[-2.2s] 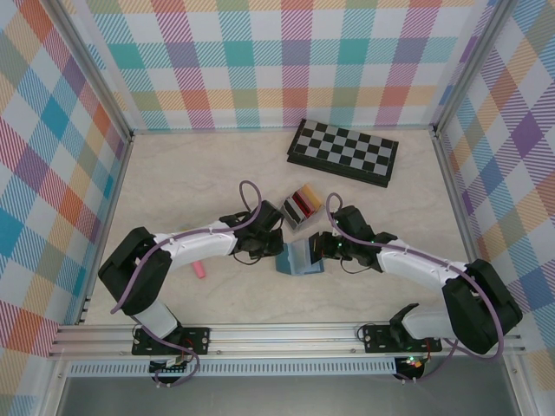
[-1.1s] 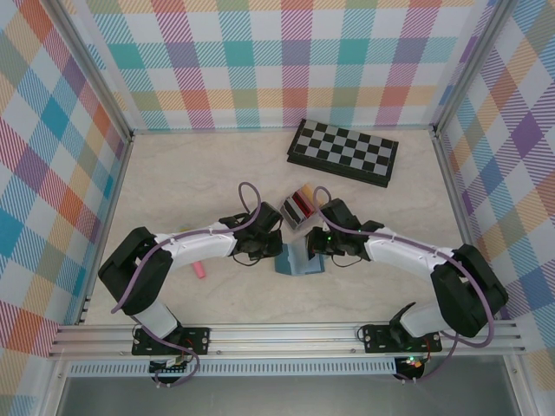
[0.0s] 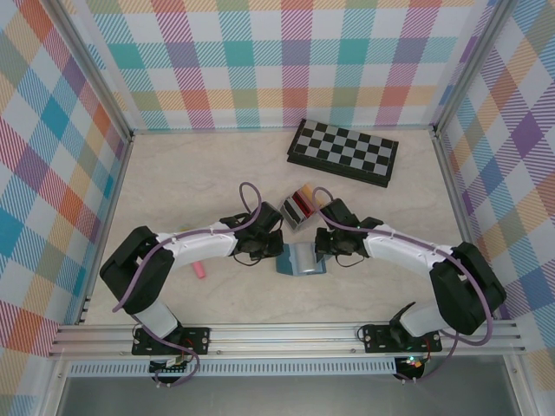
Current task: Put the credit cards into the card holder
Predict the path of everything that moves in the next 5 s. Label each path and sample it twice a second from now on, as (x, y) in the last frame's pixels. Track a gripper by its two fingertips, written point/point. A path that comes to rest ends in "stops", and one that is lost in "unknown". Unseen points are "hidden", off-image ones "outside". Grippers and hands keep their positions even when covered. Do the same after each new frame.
black credit card: (319, 248) (315, 248) (304, 249) (301, 250) (298, 252) (300, 250) (312, 245) (319, 248) (312, 249) (315, 247) (318, 248)
robot's right gripper: (319, 245)/(321, 245) (315, 245)/(316, 245) (300, 248)/(302, 248) (296, 250)/(298, 250) (299, 251)/(300, 251) (296, 250)/(298, 250) (308, 243)/(310, 243) (319, 244)/(321, 244) (312, 246)/(314, 246) (306, 246)/(307, 247) (319, 244)/(321, 244)

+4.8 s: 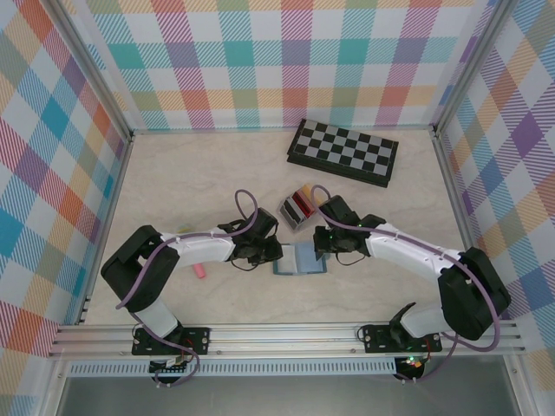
black credit card: (318, 246) (318, 250) (314, 248) (308, 247) (296, 251) (295, 253) (301, 251) (299, 254) (298, 255) (297, 258) (294, 258)
robot's left gripper: (274, 255)/(278, 254) (274, 255)/(278, 254) (275, 255)/(278, 254) (275, 255)/(278, 254) (274, 255)/(279, 253) (261, 255)/(275, 250) (271, 256)/(277, 254) stops
robot's right gripper: (318, 242)/(320, 243) (318, 246)/(320, 246) (309, 246)/(311, 246) (306, 245)/(308, 246) (295, 247)/(297, 247) (293, 251)/(295, 251) (304, 249)/(306, 249) (299, 253)/(301, 254) (297, 256)/(298, 256) (296, 258)/(297, 259) (292, 258)/(296, 260)

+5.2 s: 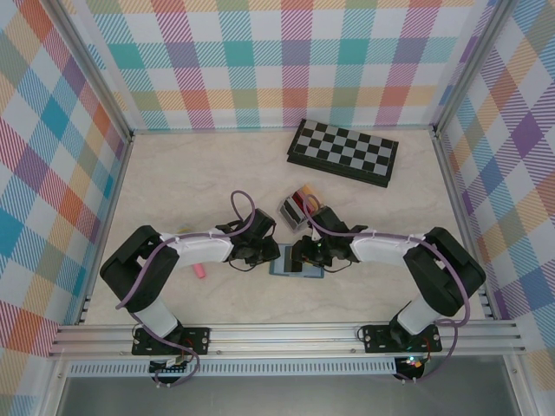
robot's left gripper: (271, 256)/(276, 255) (271, 256)/(276, 255) (271, 256)/(278, 254) (271, 256)/(276, 254) (270, 256)/(276, 254) (264, 235)/(274, 230) (272, 216)/(283, 208) (278, 217)/(288, 207) (281, 212)/(290, 203) (286, 212)/(292, 206) (285, 212)/(290, 209)
robot's right gripper: (293, 257)/(301, 260) (298, 260)/(300, 261) (290, 259)/(293, 260) (303, 259)/(308, 260) (303, 239)/(322, 240) (308, 194)/(339, 191) (303, 199)/(316, 197) stops

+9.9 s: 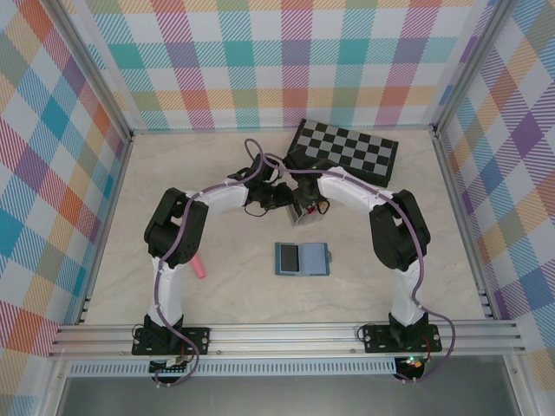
red credit card: (307, 203) (307, 202) (307, 202) (307, 202) (307, 202) (308, 201) (311, 195) (314, 189) (303, 184) stops
red credit card: (308, 203) (308, 202) (308, 202) (308, 202) (308, 202) (309, 201) (312, 195) (314, 189) (303, 184) stops
clear card box: (307, 207) (307, 207) (307, 207) (307, 207) (307, 207) (307, 207) (304, 211) (300, 216) stops
robot's left gripper: (287, 203)/(291, 202) (287, 203)/(291, 202) (287, 203)/(291, 202) (288, 203)/(291, 202) (288, 203)/(291, 202) (288, 203)/(290, 202) (285, 210)/(288, 209) (271, 213)/(285, 208) (289, 192)/(298, 181) (297, 185)/(298, 182) (298, 181)/(298, 181)
robot's right gripper: (310, 199)/(317, 196) (313, 195)/(315, 194) (312, 198)/(312, 197) (308, 200)/(309, 199) (305, 201)/(308, 200) (308, 200)/(308, 200) (313, 203)/(313, 203) (319, 189)/(320, 189) (310, 185)/(311, 185) (308, 183)/(308, 183) (303, 182)/(307, 185)

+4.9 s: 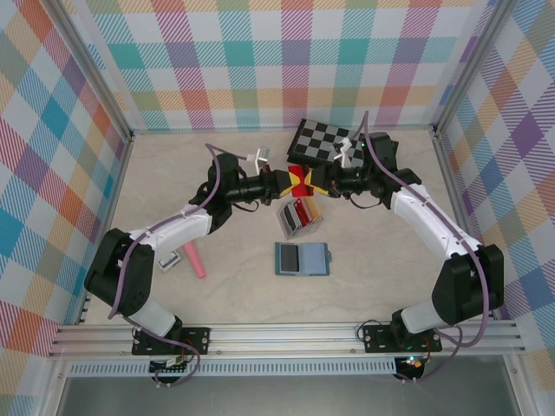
red credit card: (300, 181) (299, 182) (301, 182) (302, 185) (291, 200) (278, 217) (281, 223) (285, 232) (293, 252) stops
red credit card: (301, 181) (300, 182) (304, 178) (309, 176) (305, 190) (300, 206) (301, 209) stops
robot's left gripper: (298, 181)/(298, 181) (298, 183)/(298, 181) (298, 183)/(299, 181) (298, 185)/(299, 183) (286, 197)/(286, 197) (274, 217)/(274, 217) (275, 221)/(275, 221) (285, 235)/(285, 235) (291, 251)/(291, 251) (294, 251)/(294, 251) (296, 254)/(296, 254)
robot's right gripper: (305, 182)/(308, 185) (304, 182)/(306, 184) (308, 178)/(310, 180) (314, 175)/(314, 175) (322, 183)/(322, 183) (304, 202)/(304, 202) (301, 205)/(306, 205) (309, 215)/(320, 214) (304, 246)/(313, 247) (319, 257)/(324, 258) (323, 259)/(327, 259)

